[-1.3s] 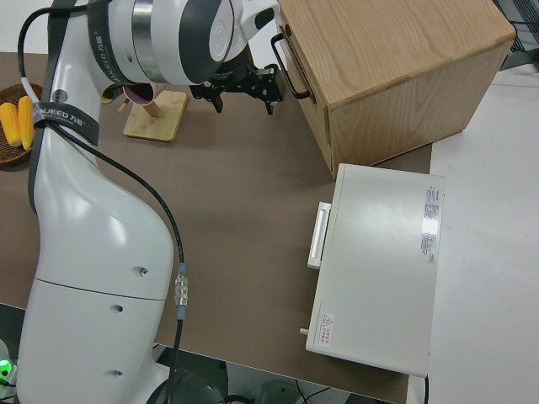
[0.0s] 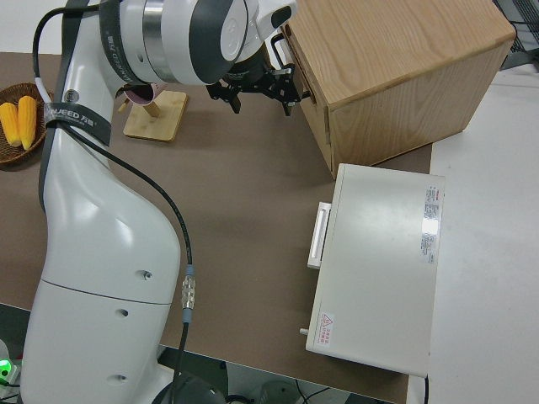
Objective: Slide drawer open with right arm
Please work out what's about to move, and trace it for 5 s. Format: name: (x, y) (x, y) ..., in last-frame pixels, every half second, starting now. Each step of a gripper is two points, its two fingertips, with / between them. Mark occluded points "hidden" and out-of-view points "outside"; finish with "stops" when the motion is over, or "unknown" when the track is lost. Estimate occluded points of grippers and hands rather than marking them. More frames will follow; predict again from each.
robot's right gripper: (289, 112)/(242, 110) (294, 99)/(248, 107) (276, 74)/(240, 96) (269, 66)/(246, 93) (276, 51)/(261, 84) (274, 57)/(266, 88) (279, 59)/(278, 89) (287, 55)/(290, 85) (288, 51)/(292, 82) (295, 58)/(297, 73) (294, 61)/(295, 67)

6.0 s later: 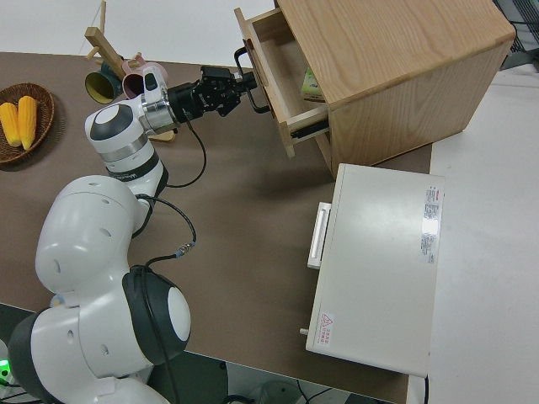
wooden drawer with black handle: (331, 61) (310, 70) (288, 78) (269, 85) (261, 88) (254, 91) stops
small green carton: (316, 84) (294, 92) (272, 100) (253, 107) (245, 111) (238, 114) stops
robot's right gripper: (256, 75)/(257, 81) (232, 85)/(234, 91) (210, 94)/(213, 100) (189, 103)/(192, 108) (173, 111)/(177, 116) (173, 111)/(176, 116) (165, 105)/(175, 120) (153, 100)/(171, 126) (155, 106)/(170, 129) (146, 121)/(153, 141) (135, 124)/(133, 141)

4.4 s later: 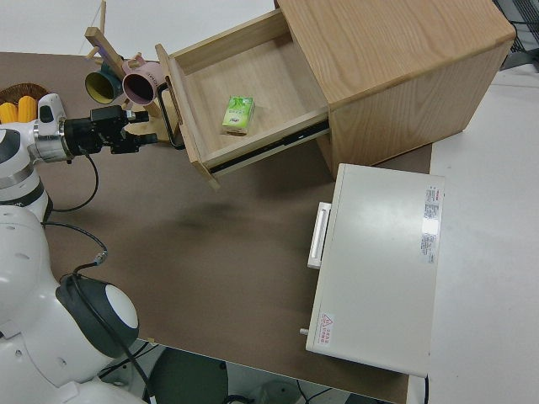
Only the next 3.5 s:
robot's right gripper: (149, 117)/(158, 137) (137, 124)/(137, 142) (139, 124)/(126, 137) (146, 116)/(120, 120) (179, 104)/(142, 106) (227, 100)/(184, 98) (254, 109)/(209, 105) (265, 110)/(218, 110)

